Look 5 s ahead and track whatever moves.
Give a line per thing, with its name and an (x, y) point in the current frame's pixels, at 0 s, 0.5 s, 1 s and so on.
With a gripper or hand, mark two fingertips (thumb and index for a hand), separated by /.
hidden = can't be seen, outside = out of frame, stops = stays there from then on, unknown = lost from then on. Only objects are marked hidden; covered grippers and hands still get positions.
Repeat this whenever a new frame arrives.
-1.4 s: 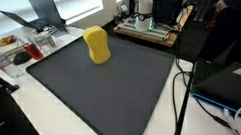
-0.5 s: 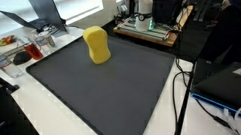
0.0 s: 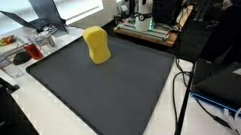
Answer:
operator's hand: outside outside outside outside outside outside outside outside outside (212, 4)/(203, 13) (220, 11)/(210, 21)
gripper: (126, 1)/(142, 4) (122, 2)/(134, 13) (121, 4)/(130, 18) (120, 4)/(130, 17) outside/(130, 8) outside/(127, 3) outside outside (89, 0)/outside (82, 4)/(85, 0) (79, 13)/(82, 11)

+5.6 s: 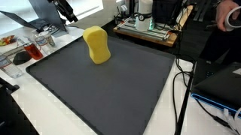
operator's hand: (234, 17)/(224, 31) (239, 21)/(238, 32) (239, 23)/(239, 33) outside outside outside outside outside outside outside outside
gripper: (72, 21)/(77, 22) (73, 20)/(82, 17) (75, 21)/(86, 14) (73, 25)/(85, 17) (75, 25)/(88, 17) (76, 24)/(90, 19) (75, 27)/(92, 29) (95, 18)/(110, 26) (101, 11)/(111, 18) (100, 11)/(109, 19) (89, 19)/(96, 26)

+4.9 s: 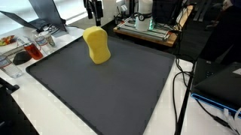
yellow sponge: (97, 45) (97, 45) (97, 45) (97, 45) (97, 45) (97, 45) (98, 37) hidden hidden hidden hidden
gripper: (90, 19)/(98, 26) (87, 24)/(93, 30) (88, 27)/(93, 33) (90, 31)/(96, 38) (93, 36)/(98, 41) (94, 38)/(96, 41) (95, 31)/(96, 32) (99, 2)/(100, 2) outside outside outside

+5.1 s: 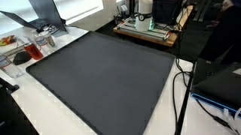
yellow sponge: hidden (111, 36) (107, 48) (103, 60) stops
gripper: outside outside outside outside (87, 6)/(96, 16) (95, 23)/(103, 33) (107, 25)/(116, 36) (118, 25)/(128, 37) (127, 28)/(136, 42) (128, 31)/(137, 46) (126, 29)/(137, 42)

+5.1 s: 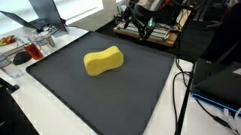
operator's hand: outside outside outside outside outside (209, 8)/(200, 19) (205, 16)/(200, 27) (222, 13)/(218, 25) (236, 11)/(234, 23) outside outside
gripper: (125, 28)/(136, 40) (118, 22)/(132, 27) (117, 19)/(131, 18) (106, 20)/(116, 17) (94, 27)/(101, 24) (78, 33)/(84, 32) (68, 35)/(75, 33) (61, 38)/(71, 35) (57, 42)/(71, 38) (58, 44)/(75, 41) (63, 48)/(84, 47)

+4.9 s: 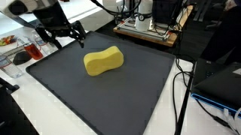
yellow sponge: (103, 61) (103, 61) (103, 61) (103, 61) (103, 61) (103, 61) (103, 61) (103, 62) (102, 61) (100, 51) (96, 33)
gripper: (61, 48)/(82, 46) (81, 46)/(101, 50) (102, 39)/(118, 50) (103, 27)/(115, 38) (99, 34)/(106, 40) (102, 43)/(106, 44) (107, 51)/(110, 50) (109, 57)/(110, 56) (109, 58)/(110, 57) (107, 49)/(108, 49) (106, 31)/(107, 31)

